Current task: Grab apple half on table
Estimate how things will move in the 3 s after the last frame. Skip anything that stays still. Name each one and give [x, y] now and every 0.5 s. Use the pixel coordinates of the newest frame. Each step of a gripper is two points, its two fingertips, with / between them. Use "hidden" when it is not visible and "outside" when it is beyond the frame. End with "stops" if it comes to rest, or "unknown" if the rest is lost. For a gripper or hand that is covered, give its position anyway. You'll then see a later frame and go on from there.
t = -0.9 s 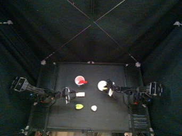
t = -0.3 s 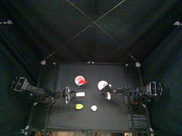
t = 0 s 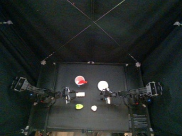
right gripper: [100, 99]/[100, 94] [99, 108]/[97, 100] [96, 112]/[93, 104] [95, 112]/[92, 105] stops

